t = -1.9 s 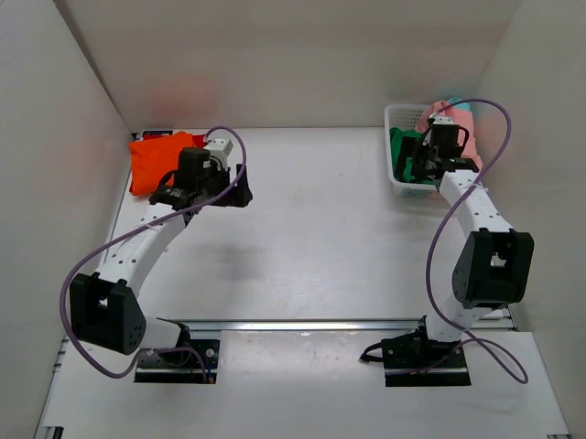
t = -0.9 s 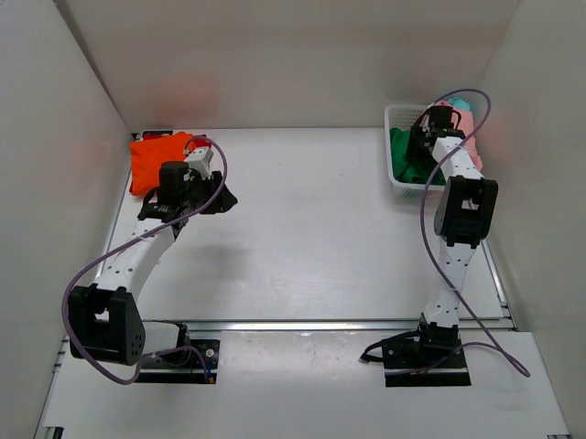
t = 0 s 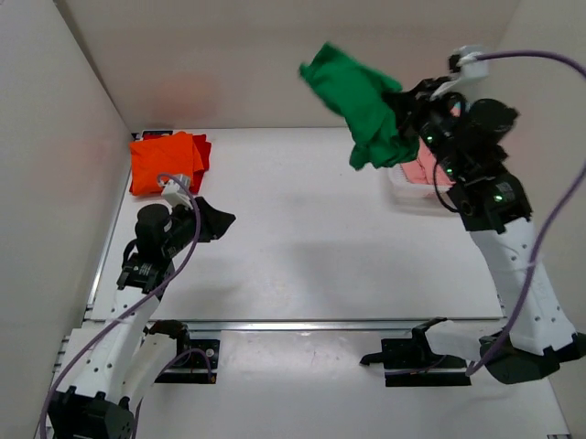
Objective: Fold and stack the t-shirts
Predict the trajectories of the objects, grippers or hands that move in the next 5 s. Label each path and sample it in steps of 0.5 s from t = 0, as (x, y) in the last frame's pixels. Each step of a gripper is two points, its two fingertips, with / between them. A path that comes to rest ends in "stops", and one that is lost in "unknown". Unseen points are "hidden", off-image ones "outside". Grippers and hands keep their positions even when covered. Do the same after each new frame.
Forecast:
green t-shirt: (364, 108) (300, 219) (294, 216) (290, 210) (277, 199) (274, 208) (265, 202) (240, 190) (245, 210) (249, 219) (249, 219)
robot's left gripper: (224, 216)/(234, 215) (241, 233)/(254, 231) (232, 224)/(248, 219) (248, 216)/(248, 216) (198, 140)/(198, 140) (180, 131)/(180, 131) (149, 95)/(149, 95) (195, 44)/(195, 44) (210, 177)/(231, 174) (216, 252)/(233, 248) (217, 268)/(234, 267)
robot's right gripper: (378, 95)/(382, 95) (337, 208)/(354, 208) (324, 228)/(340, 227) (317, 233)/(319, 233) (389, 168)/(392, 169) (410, 183)/(413, 183) (422, 193)/(425, 193) (382, 211)/(384, 211) (371, 219)/(386, 222) (357, 217)/(374, 219) (351, 220)/(369, 222)

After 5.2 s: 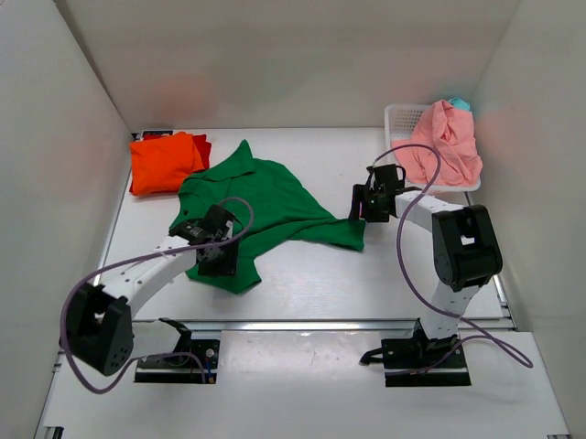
green t-shirt: (249, 219) (264, 211) (290, 196) (292, 180) (283, 167) (294, 121) (296, 193) (297, 220) (295, 215) (293, 210) (296, 171)
robot's left gripper: (217, 276)/(234, 276) (227, 291)/(227, 291) (209, 207)/(209, 207) (162, 112)/(162, 112) (207, 99)/(207, 99) (180, 79)/(180, 79) (218, 260)/(218, 260) (217, 227)/(217, 227) (180, 106)/(180, 106) (211, 242)/(211, 242) (220, 202)/(220, 202)
robot's right gripper: (351, 218)/(368, 220) (358, 220)/(360, 220) (376, 190)/(378, 190) (433, 127)/(436, 127) (375, 121)/(378, 121) (409, 96)/(413, 96) (385, 222)/(388, 222) (380, 228)/(383, 229) (400, 102)/(403, 101) (386, 221)/(388, 221) (384, 196)/(386, 197)

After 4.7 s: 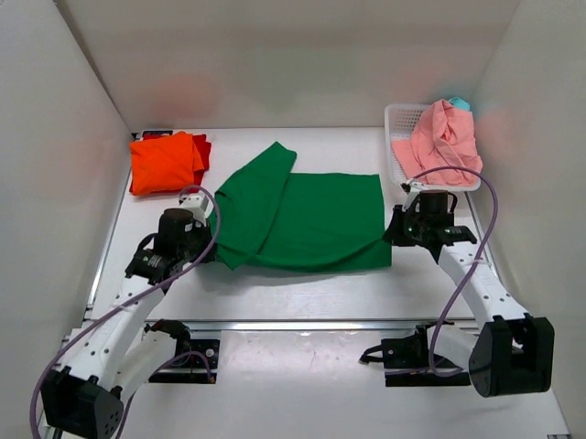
green t-shirt: (295, 216) (297, 127) (297, 184) (295, 212) (295, 214) (294, 211) (292, 210) (284, 163) (284, 154) (295, 207) (296, 217)
robot's left gripper: (216, 246)/(216, 246) (191, 99)/(191, 99) (209, 204)/(209, 204) (203, 225)/(222, 224) (214, 269)/(232, 269) (216, 239)/(216, 239) (160, 144)/(160, 144) (206, 124)/(206, 124) (182, 109)/(182, 109) (208, 247)/(208, 247) (210, 254)/(210, 254)
robot's right gripper: (384, 236)/(387, 236) (406, 95)/(409, 95) (390, 185)/(393, 185) (400, 211)/(403, 211) (391, 228)/(394, 228) (404, 211)/(407, 211) (430, 159)/(433, 159) (393, 115)/(396, 115) (418, 107)/(421, 107) (394, 235)/(396, 235) (401, 253)/(403, 253)

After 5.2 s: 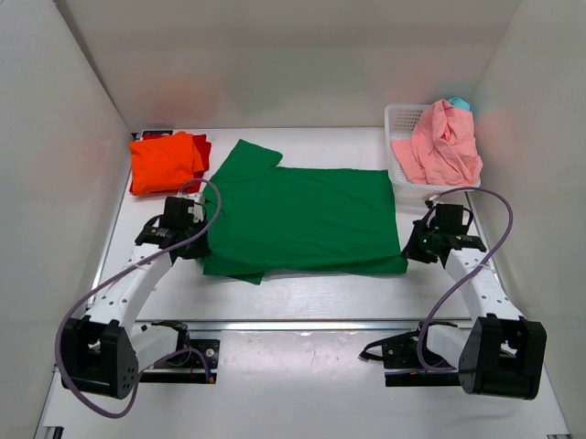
green t-shirt: (296, 217) (291, 212) (289, 210) stops
robot's left gripper: (209, 251)/(209, 251) (206, 231)/(206, 231) (207, 225)/(207, 225) (193, 215)/(204, 211) (203, 237)/(212, 235) (207, 261)/(216, 260) (212, 255)/(212, 255) (212, 243)/(217, 243) (215, 251)/(220, 251) (221, 256)/(221, 256) (222, 232)/(222, 232)
robot's right gripper: (403, 254)/(405, 255) (401, 239)/(403, 240) (396, 232)/(398, 233) (391, 217)/(407, 220) (369, 231)/(380, 233) (364, 234)/(375, 235) stops

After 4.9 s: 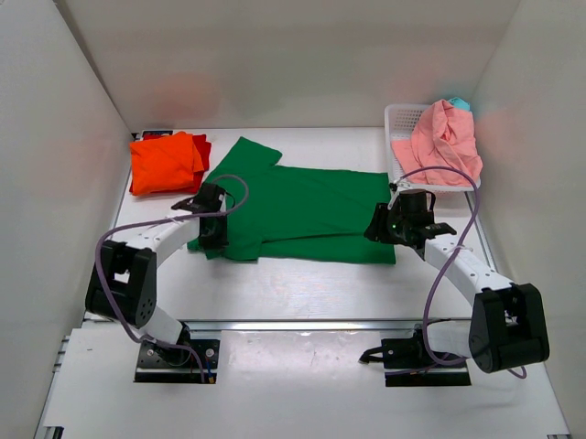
green t-shirt: (286, 209) (288, 209) (289, 209) (289, 219) (288, 233) (287, 238) stops
robot's left gripper: (221, 250)/(221, 250) (218, 213)/(224, 212) (224, 240)/(229, 240) (231, 254)/(233, 254) (225, 271)/(229, 272) (202, 192)/(216, 192) (211, 173)/(224, 172) (211, 179)/(224, 179) (221, 183)/(221, 183) (224, 189)/(224, 189) (224, 183)/(224, 183)
robot's right gripper: (366, 233)/(375, 235) (363, 221)/(373, 222) (353, 234)/(362, 235) (353, 244)/(362, 244) (365, 268)/(373, 269) (363, 214)/(376, 216) (360, 199)/(373, 200) (362, 197)/(375, 198) (369, 194)/(384, 197) (365, 188)/(380, 191) (368, 189)/(371, 190)

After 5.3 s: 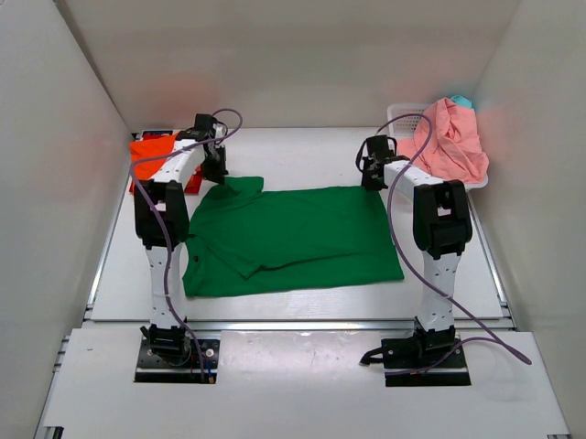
green t-shirt: (287, 238) (290, 245) (291, 253) (292, 257) (292, 258) (294, 254) (290, 241) (284, 235) stops
robot's left gripper: (223, 183)/(223, 183) (213, 192)/(213, 192) (208, 241)/(208, 241) (209, 253)/(209, 253) (201, 255)/(212, 256) (230, 258)/(232, 258) (274, 184)/(277, 184) (287, 170)/(294, 169) (257, 145)/(266, 145) (235, 288)/(244, 289) (240, 303)/(252, 302)
robot's right gripper: (368, 188)/(370, 188) (373, 193)/(376, 193) (380, 221)/(383, 222) (383, 231)/(385, 231) (387, 229)/(394, 230) (366, 230)/(371, 231) (321, 274)/(326, 275) (282, 292)/(288, 291) (299, 269)/(308, 266) (323, 299)/(334, 297) (311, 305)/(323, 305)

